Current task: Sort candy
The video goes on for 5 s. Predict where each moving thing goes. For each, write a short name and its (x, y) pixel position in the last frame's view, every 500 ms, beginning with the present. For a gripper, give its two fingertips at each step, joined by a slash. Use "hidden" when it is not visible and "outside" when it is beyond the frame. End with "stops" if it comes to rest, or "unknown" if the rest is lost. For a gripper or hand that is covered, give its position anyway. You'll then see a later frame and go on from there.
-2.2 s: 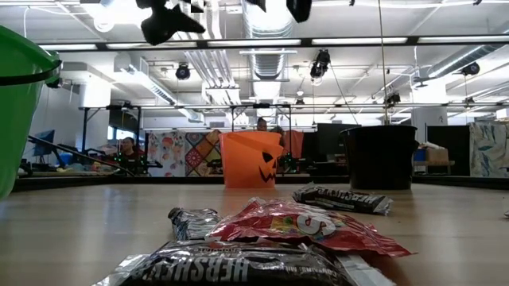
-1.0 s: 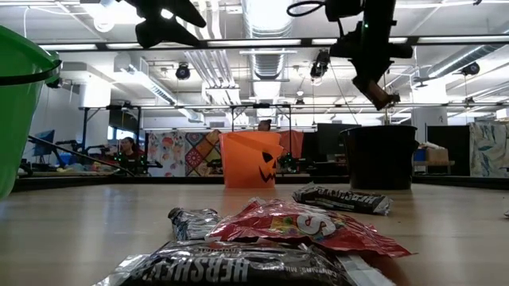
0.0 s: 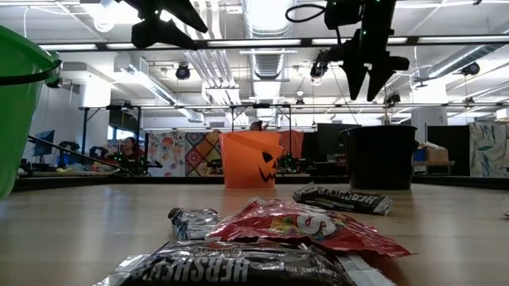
Hershey's chocolate bar: (343, 199) (343, 199) (343, 199) (343, 199) (343, 199) (312, 111) hidden hidden hidden hidden hidden
robot's left gripper: (197, 48)/(206, 33) (201, 39)/(208, 19) (209, 11)/outside outside outside outside outside outside outside outside outside
robot's right gripper: (356, 99)/(370, 100) (345, 64)/(357, 79) (356, 42)/(371, 66) (353, 159)/(364, 166) (344, 213)/(355, 211) (340, 170)/(340, 170) outside outside outside outside outside/(318, 15)

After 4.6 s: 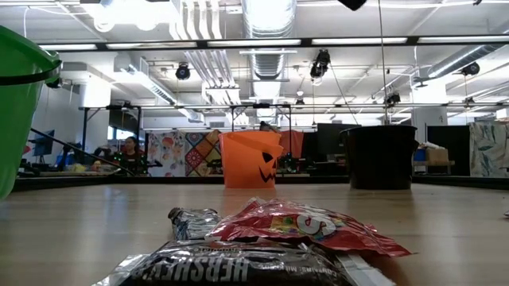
robot's left gripper: outside outside outside outside (7, 14)/outside outside outside outside outside (176, 14)/outside outside
robot's right gripper: outside outside/(318, 15) outside/(321, 12) outside/(347, 14) outside/(461, 0) outside outside outside outside (447, 6)/(448, 8) (277, 34)/(278, 35)

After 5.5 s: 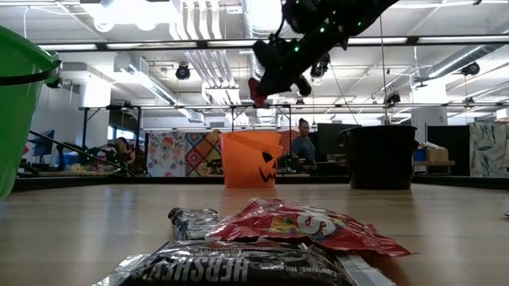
red candy packet: (258, 93) (252, 115) (248, 129) hidden hidden hidden hidden hidden hidden hidden hidden
silver-wrapped candy bar: (202, 226) (202, 226) (202, 226) (202, 226) (202, 226) (202, 226) (202, 226) (202, 226) (202, 226) (204, 227) (215, 226)
red Skittles packet: (306, 226) (306, 226) (306, 226) (306, 226) (306, 226) (306, 226) (306, 226) (306, 226) (306, 226) (309, 226) (323, 221)
robot's left gripper: outside outside outside (201, 5)/outside (203, 16)/outside (203, 38)/(184, 22) (208, 96)/(182, 87) (210, 163)/(180, 160) (224, 179)/(184, 180) (220, 213)/(174, 219) (214, 223)/(190, 227)
robot's right gripper: (258, 93)/(258, 93) (252, 109)/(253, 110) (250, 108)/(257, 111) (277, 71)/(285, 83) outside outside outside outside outside outside outside

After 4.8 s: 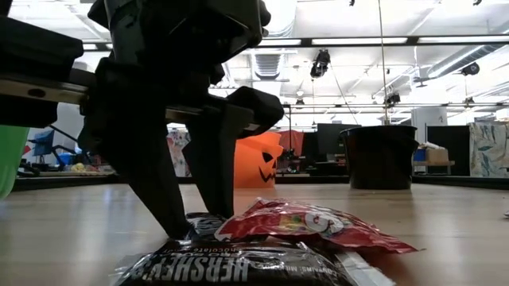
silver-wrapped candy bar: (207, 228) (227, 223) (262, 93) (166, 62) (70, 31) hidden hidden hidden hidden hidden hidden
red Skittles packet: (313, 225) (340, 214) (366, 165) (377, 185) (388, 204) (393, 212) (393, 212) (393, 212) (393, 212) (393, 214) (375, 205)
robot's left gripper: (219, 222)/(181, 228) (213, 217)/(202, 219) (243, 104)/(236, 103) outside outside outside outside outside outside outside outside
robot's right gripper: outside outside outside outside outside outside outside outside (439, 3)/(404, 31) (420, 162)/(378, 166) (402, 222)/(389, 220)

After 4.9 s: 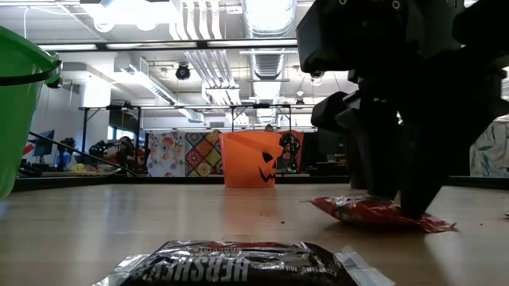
red Skittles packet: (382, 214) (350, 172) (248, 87) (248, 99) (248, 106) hidden hidden hidden hidden hidden hidden
robot's left gripper: outside outside outside outside outside outside outside outside outside (199, 106)/(169, 73) (211, 210)/(181, 216)
robot's right gripper: (413, 223)/(387, 219) (363, 180)/(362, 181) (253, 86)/(253, 86) (255, 95)/(256, 95) (251, 106)/(251, 106) (250, 99)/(256, 103) (280, 52)/(285, 63) outside outside outside outside

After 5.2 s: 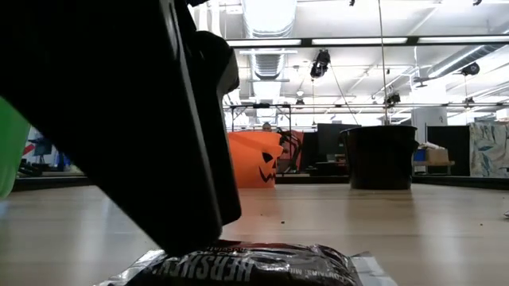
Hershey's chocolate bar: (250, 267) (251, 267) (265, 256) (251, 140) hidden hidden hidden (231, 206) stops
robot's left gripper: (223, 205)/(197, 214) (233, 240)/(206, 273) (237, 237)/(237, 237) (233, 140)/(233, 140) outside outside outside outside outside outside outside
robot's right gripper: outside outside outside outside outside outside outside outside/(310, 2) (296, 22)/(303, 46) (241, 140)/(259, 152) (225, 182)/(254, 190)

